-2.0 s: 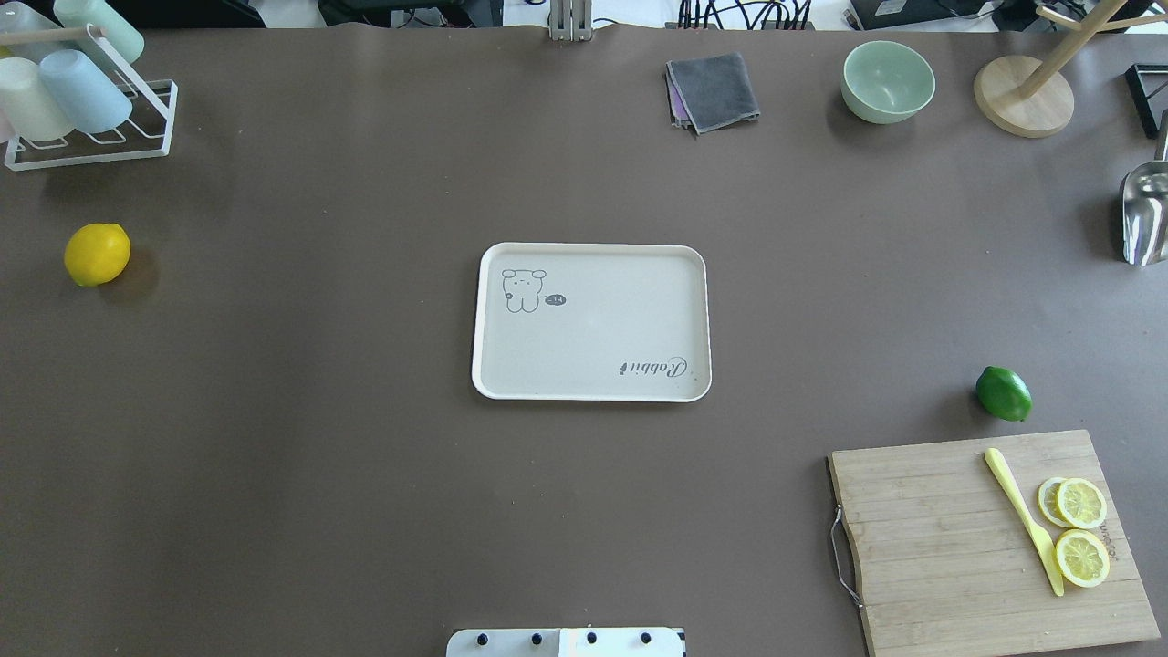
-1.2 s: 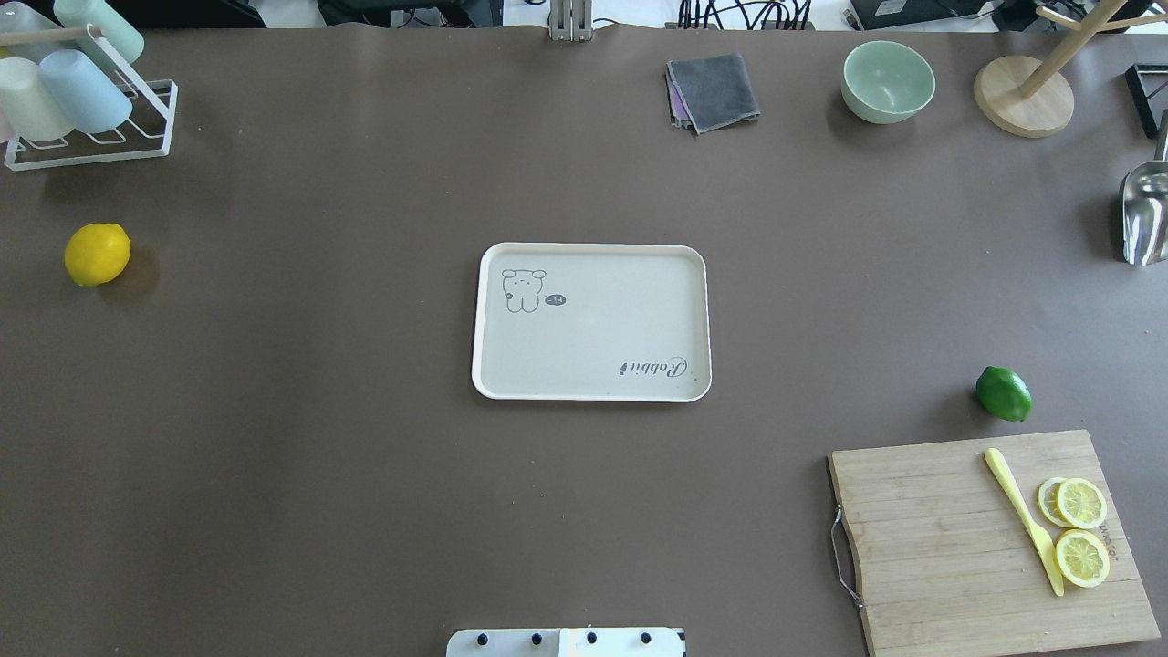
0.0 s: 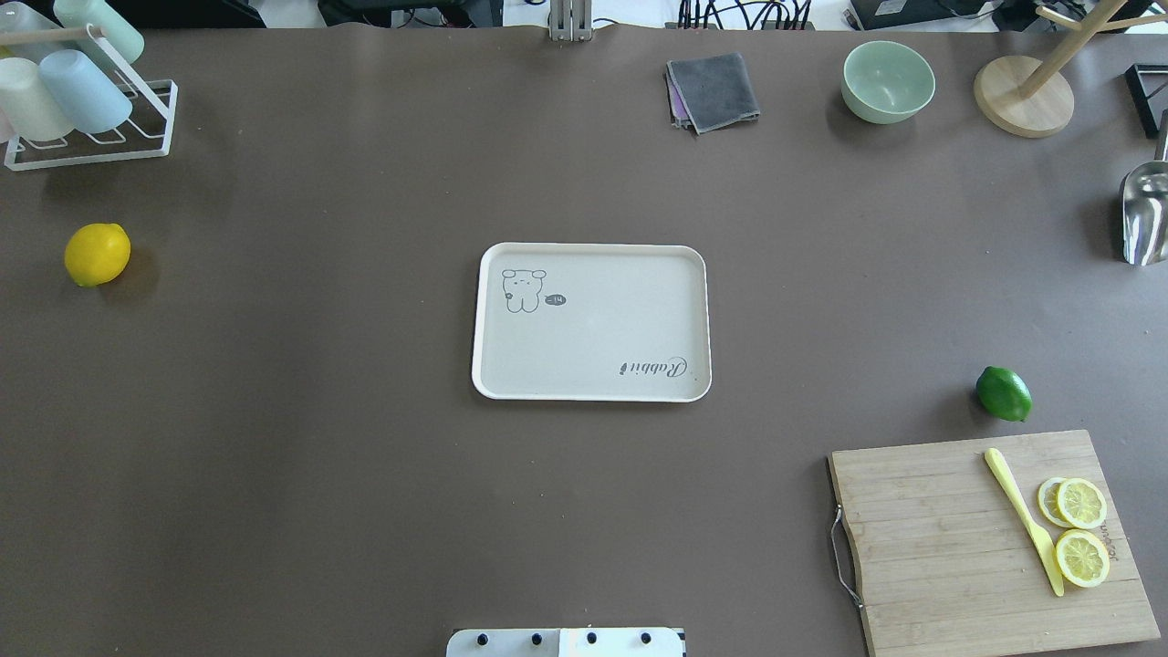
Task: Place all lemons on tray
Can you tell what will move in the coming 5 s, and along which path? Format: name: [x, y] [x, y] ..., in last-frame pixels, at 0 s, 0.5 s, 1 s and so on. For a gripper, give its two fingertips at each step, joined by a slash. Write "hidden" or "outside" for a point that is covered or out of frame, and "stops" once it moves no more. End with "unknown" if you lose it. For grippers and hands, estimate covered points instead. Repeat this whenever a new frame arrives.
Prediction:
robot's left gripper: outside outside outside outside outside outside outside outside outside outside/[7, 201] outside/[8, 203]
robot's right gripper: outside outside outside outside outside outside [1081, 272]/[1142, 256] [993, 304]/[1054, 292] [964, 338]/[1023, 325] [965, 367]/[1022, 354] [973, 398]/[1030, 384]

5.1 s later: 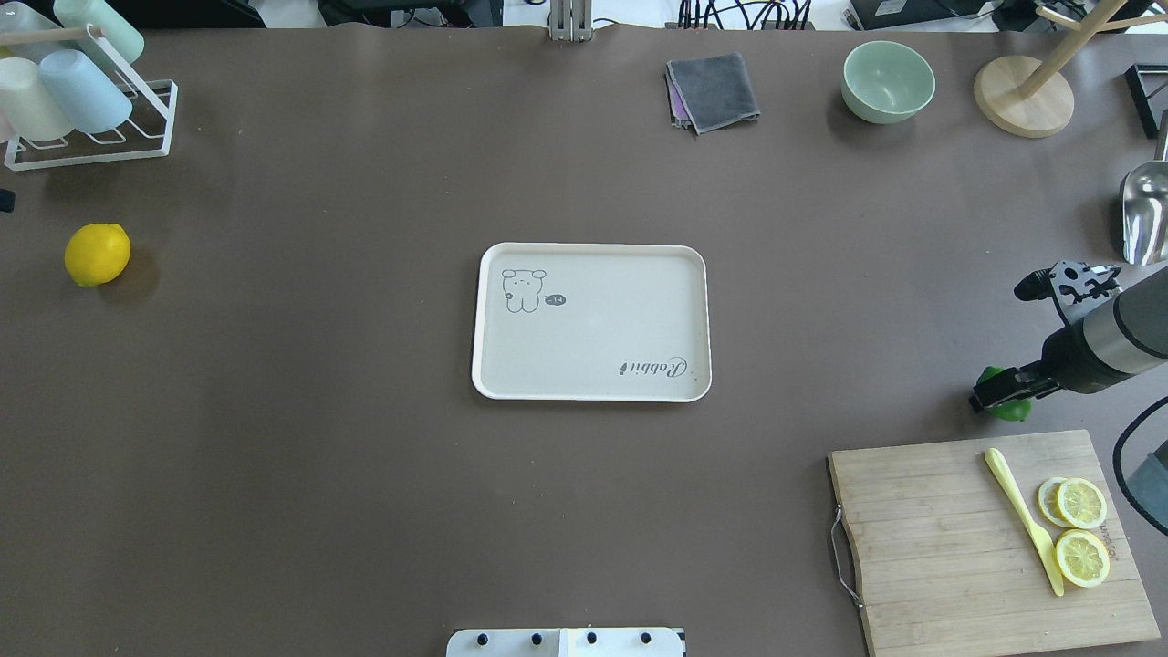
yellow lemon: [97, 254] [97, 254] [97, 254] [97, 254] [97, 254] [97, 254] [97, 254] [97, 254] [102, 254] [130, 241] [238, 190]
green lime: [1004, 394] [1002, 394] [986, 378] [944, 343] [891, 327] [838, 312] [797, 300] [784, 294] [767, 287] [739, 281] [698, 271]
robot's left gripper: outside/[9, 203] outside/[12, 206] outside/[60, 207] [16, 192]/[77, 219] [24, 196]/[77, 228] [45, 194]/[98, 223] [66, 197]/[119, 221] [79, 219]/[131, 243] [73, 236]/[122, 257] [114, 239]/[150, 250] [215, 179]/[253, 179]
robot's right gripper: [977, 404]/[1034, 389] [985, 410]/[1020, 401] [970, 397]/[1004, 389] [923, 360]/[958, 355] [844, 317]/[881, 318] [794, 313]/[832, 314] [766, 308]/[805, 309] [752, 302]/[791, 303] [738, 298]/[777, 299] [713, 291]/[752, 293] [668, 283]/[707, 287]

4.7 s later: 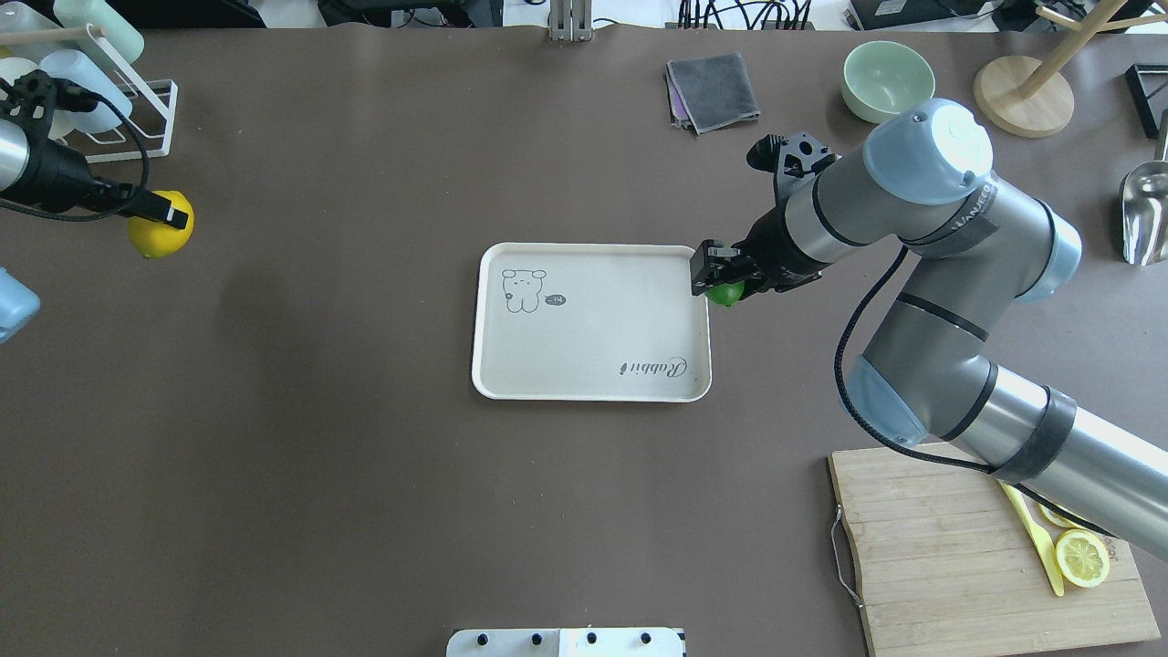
yellow lemon: [159, 223] [308, 181] [443, 231] [487, 273] [521, 317] [540, 347] stops
green lime: [725, 279] [679, 266] [654, 267] [639, 302] [623, 312] [616, 310] [627, 308] stops
robot's left gripper: [149, 216]/[184, 222] [299, 169]/[341, 166] [428, 228]/[472, 224] [469, 267]/[514, 263] [507, 323]/[552, 321] [507, 325]/[570, 324] [388, 181]/[461, 185] [176, 74]/[250, 85] outside/[56, 115] outside outside
robot's right gripper: [693, 289]/[733, 293] [646, 270]/[685, 274] [626, 277]/[664, 280] [610, 317]/[648, 319] [610, 295]/[673, 301] [669, 232]/[732, 243] [827, 214]/[887, 217] [979, 216]/[1040, 217] [1116, 236]/outside outside outside

